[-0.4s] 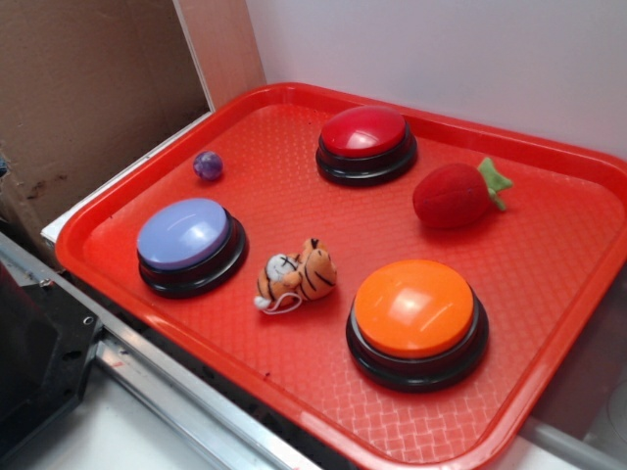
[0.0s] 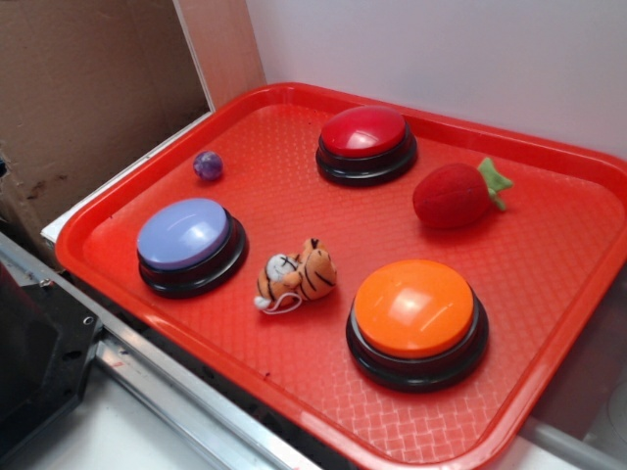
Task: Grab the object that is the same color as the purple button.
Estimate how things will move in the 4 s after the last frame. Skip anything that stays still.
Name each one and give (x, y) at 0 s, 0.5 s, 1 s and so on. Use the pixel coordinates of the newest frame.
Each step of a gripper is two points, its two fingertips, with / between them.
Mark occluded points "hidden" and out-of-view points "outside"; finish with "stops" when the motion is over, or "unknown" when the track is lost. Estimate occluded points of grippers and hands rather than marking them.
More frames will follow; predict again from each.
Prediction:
small purple ball: (208, 165) (208, 165) (208, 165) (208, 165) (208, 165) (208, 165) (191, 144) (149, 90) (107, 35)
robot's right gripper: outside outside (136, 36)/(191, 47) (186, 101)/(230, 120) (166, 133)/(206, 152) (181, 150)/(221, 173) (196, 171)/(231, 193) (205, 171)/(232, 186) (134, 72)/(172, 81)

